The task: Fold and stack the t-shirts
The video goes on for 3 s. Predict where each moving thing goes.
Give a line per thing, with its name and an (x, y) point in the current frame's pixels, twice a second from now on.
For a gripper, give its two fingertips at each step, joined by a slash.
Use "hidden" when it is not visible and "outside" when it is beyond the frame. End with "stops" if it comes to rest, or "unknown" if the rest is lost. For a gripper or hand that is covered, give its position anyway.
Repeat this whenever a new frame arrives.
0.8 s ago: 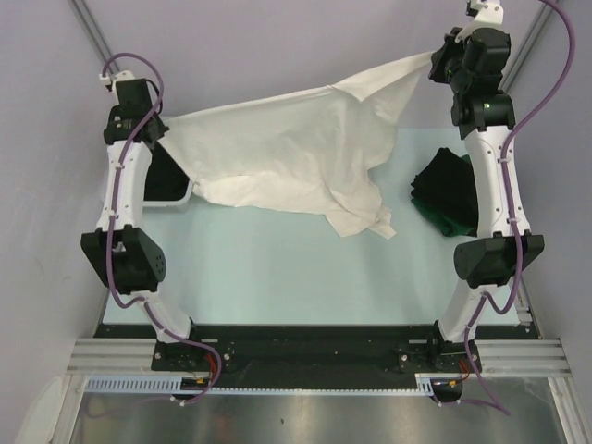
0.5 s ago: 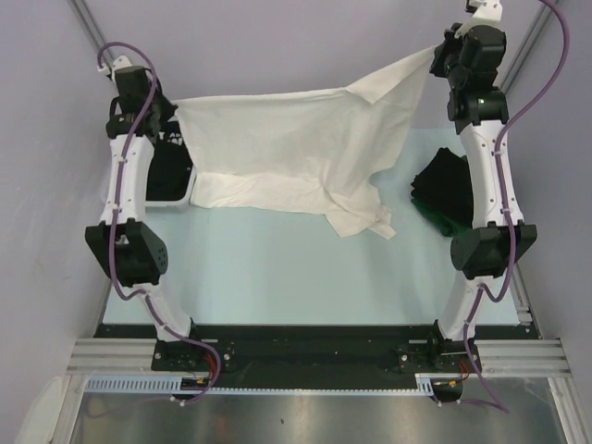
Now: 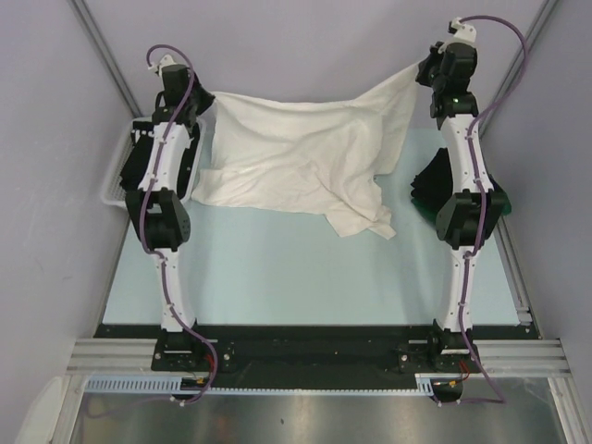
white t-shirt with floral print: (305, 154) (311, 135) (307, 210) (300, 222) (307, 196) (321, 143) (328, 109)
robot's left gripper: (210, 96)/(210, 96) (175, 83)/(175, 83) (196, 183)/(196, 183) (180, 254)/(180, 254) (207, 185)/(207, 185) (205, 28)/(205, 28) (117, 44)/(117, 44)
robot's right gripper: (422, 64)/(422, 64) (455, 31)/(455, 31) (432, 176)/(432, 176) (424, 228)/(424, 228) (430, 165)/(430, 165) (464, 26)/(464, 26) (524, 32)/(524, 32)

